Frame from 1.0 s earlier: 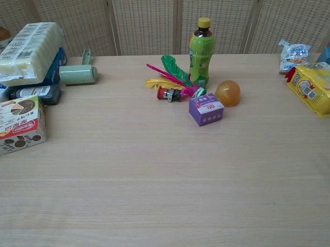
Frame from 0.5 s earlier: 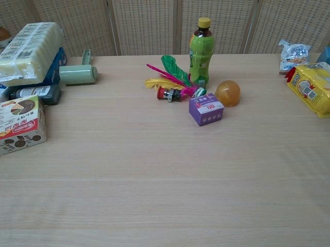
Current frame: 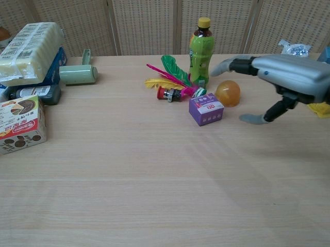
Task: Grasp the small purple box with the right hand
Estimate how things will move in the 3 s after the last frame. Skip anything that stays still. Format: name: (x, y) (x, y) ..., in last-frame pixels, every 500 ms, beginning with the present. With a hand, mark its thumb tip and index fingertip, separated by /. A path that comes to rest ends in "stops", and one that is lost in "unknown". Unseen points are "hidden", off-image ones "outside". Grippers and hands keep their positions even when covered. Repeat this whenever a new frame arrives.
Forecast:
small purple box: (206, 109) (206, 109) (206, 109) (206, 110) (210, 111) (214, 86) (213, 57)
right robot hand: (240, 118)/(212, 75) (213, 116)/(190, 82) (206, 118)/(185, 87) (207, 123)/(188, 94) (211, 121)/(196, 99) (216, 97)/(199, 71) (216, 70)/(196, 38)

